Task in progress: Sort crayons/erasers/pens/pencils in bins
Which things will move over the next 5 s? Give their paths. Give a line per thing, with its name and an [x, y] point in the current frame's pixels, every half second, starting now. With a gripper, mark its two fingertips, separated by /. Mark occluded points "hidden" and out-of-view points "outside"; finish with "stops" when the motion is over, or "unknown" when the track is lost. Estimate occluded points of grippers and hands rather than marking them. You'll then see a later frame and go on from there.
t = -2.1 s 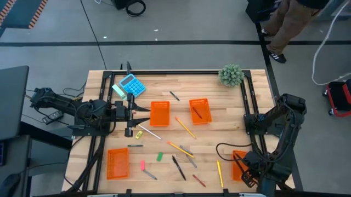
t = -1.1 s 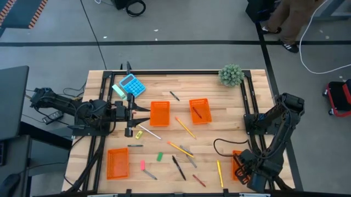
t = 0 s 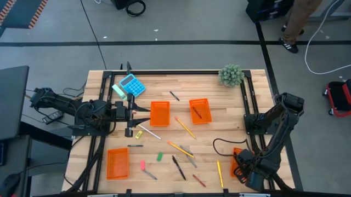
robot's right gripper: [249, 171]/[251, 169] [232, 168]/[234, 167] [220, 160]/[221, 158] [231, 168]/[232, 166] [233, 170]/[234, 168] [218, 165]/[219, 162] [211, 164]/[211, 161] [202, 152]/[202, 149] [204, 167]/[205, 165] [220, 172]/[222, 171] [220, 171]/[222, 170]

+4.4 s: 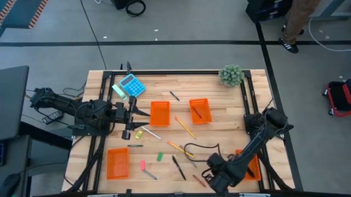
robot's right gripper: [216, 171]/[218, 169] [220, 173]/[222, 171] [218, 170]/[221, 168] [219, 170]/[222, 167] [220, 169]/[221, 168] [220, 164]/[222, 163] [243, 164]/[245, 163] [244, 162]/[246, 161] [244, 162]/[246, 161] [243, 162]/[246, 161] [222, 166]/[223, 164]

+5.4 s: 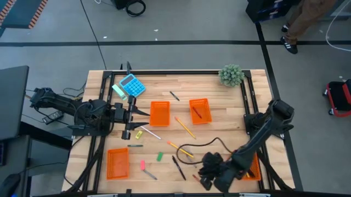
robot's right gripper: [199, 173]/[200, 171] [196, 181]/[197, 179] [199, 184]/[200, 181] [201, 180]/[202, 178] [205, 176]/[206, 173] [208, 169]/[209, 167] [212, 157]/[213, 155] [212, 155]/[212, 153] [213, 156]/[213, 155] [210, 160]/[211, 158] [209, 162]/[209, 160]

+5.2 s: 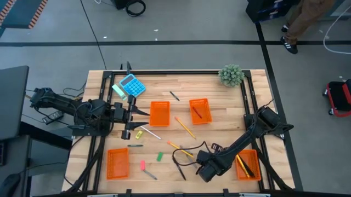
robot's left gripper: [150, 115]/[149, 123] [150, 115]/[149, 123] [150, 115]/[149, 123] [150, 115]/[149, 123] [150, 115]/[149, 123] [150, 115]/[149, 123] [150, 115]/[149, 123] [150, 115]/[149, 123] [150, 116]/[149, 122] [155, 116]/[155, 121] [156, 128]/[156, 132]
robot's right gripper: [207, 164]/[208, 162] [207, 164]/[207, 163] [206, 147]/[207, 146] [200, 113]/[200, 112] [199, 110]/[199, 110] [200, 113]/[201, 112] [191, 110]/[193, 108] [184, 118]/[186, 115] [180, 118]/[181, 114] [180, 122]/[181, 118] [189, 125]/[189, 121]

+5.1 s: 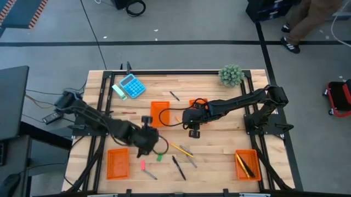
robot's left gripper: [155, 135]/[154, 139] [147, 147]/[148, 151] [156, 142]/[159, 148] [159, 150]/[163, 157] [157, 152]/[160, 159] [158, 152]/[160, 159] [158, 152]/[162, 158] [157, 154]/[161, 160] [158, 153]/[161, 159] [160, 154]/[161, 159] [161, 155]/[162, 158]
robot's right gripper: [188, 125]/[189, 121] [191, 139]/[191, 134] [203, 140]/[203, 135] [208, 141]/[209, 137] [208, 143]/[209, 139] [208, 144]/[209, 140] [207, 143]/[209, 139] stops

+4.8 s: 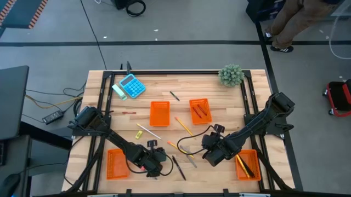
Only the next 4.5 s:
robot's left gripper: [161, 155]/[162, 158] [163, 152]/[163, 155] [162, 131]/[162, 134] [158, 106]/[159, 109] [157, 103]/[158, 106] [158, 105]/[159, 108] [158, 108]/[159, 110] [158, 109]/[160, 111] stops

